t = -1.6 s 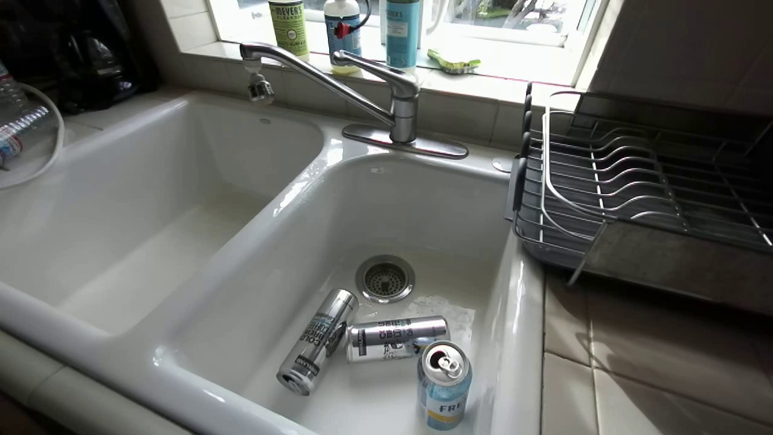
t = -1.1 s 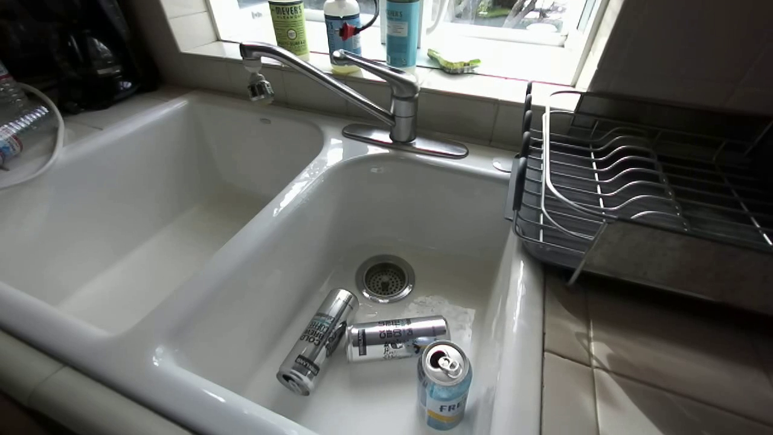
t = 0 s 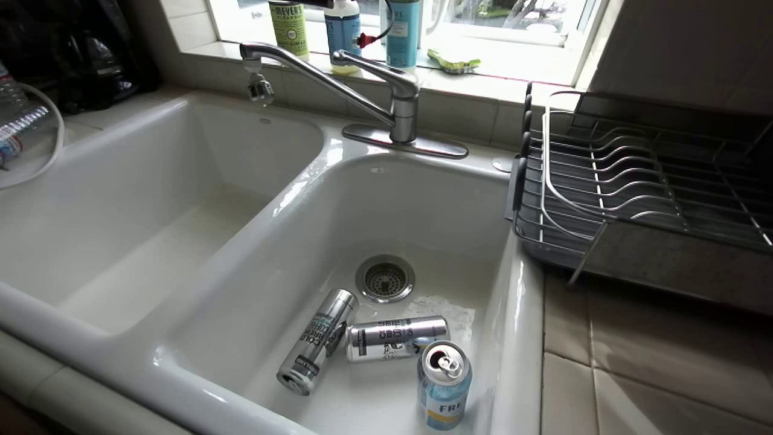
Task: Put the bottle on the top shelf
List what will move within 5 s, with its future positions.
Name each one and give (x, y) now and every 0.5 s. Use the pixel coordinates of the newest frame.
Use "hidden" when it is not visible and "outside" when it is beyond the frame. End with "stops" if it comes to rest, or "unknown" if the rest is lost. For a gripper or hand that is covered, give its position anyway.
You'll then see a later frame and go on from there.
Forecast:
white bottle with blue label: (343, 35) (341, 34) (339, 34) (340, 29) (338, 19) (330, 7) hidden hidden hidden hidden hidden

